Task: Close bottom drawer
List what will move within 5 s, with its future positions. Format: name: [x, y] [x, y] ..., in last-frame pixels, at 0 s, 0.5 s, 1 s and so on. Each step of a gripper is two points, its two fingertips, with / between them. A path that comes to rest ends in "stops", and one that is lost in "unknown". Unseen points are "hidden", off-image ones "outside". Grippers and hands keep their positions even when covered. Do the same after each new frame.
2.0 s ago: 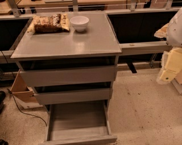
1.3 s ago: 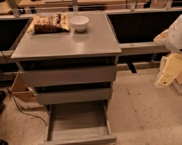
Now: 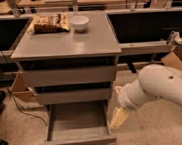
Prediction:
robot gripper with yellow fingers: [115, 88]/[113, 127] [109, 94]/[105, 132] [105, 100]/[98, 136] [101, 105]/[93, 139] [97, 110]/[88, 143] [93, 113]/[84, 143] [88, 114]/[80, 143] [89, 115]/[81, 143] [91, 116]/[84, 144] [95, 119]/[88, 144] [97, 121]/[91, 144]

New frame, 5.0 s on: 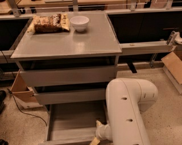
gray wooden drawer: [78, 123] [78, 123] [77, 121] [77, 117] [76, 113] [76, 113] [76, 113] [76, 113] [76, 113] [76, 112] [76, 111]
robot gripper with yellow fingers: [97, 121]/[91, 144] [96, 120]/[90, 143] [92, 121]/[89, 137] [87, 121]/[86, 128] [85, 116]/[84, 121] [84, 116]/[83, 120] [84, 119]/[83, 123] [84, 121]/[84, 125] [84, 121]/[84, 125] [86, 118]/[86, 123] [88, 116]/[87, 120]

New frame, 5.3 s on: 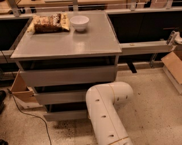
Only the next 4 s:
robot gripper with yellow fingers: [89, 114]/[88, 118] [89, 112]/[89, 116] [89, 111]/[89, 115] [89, 110]/[89, 114] [90, 110]/[90, 114] [91, 110]/[90, 114] [93, 112]/[92, 117] [95, 115]/[95, 121] [98, 118]/[98, 125]

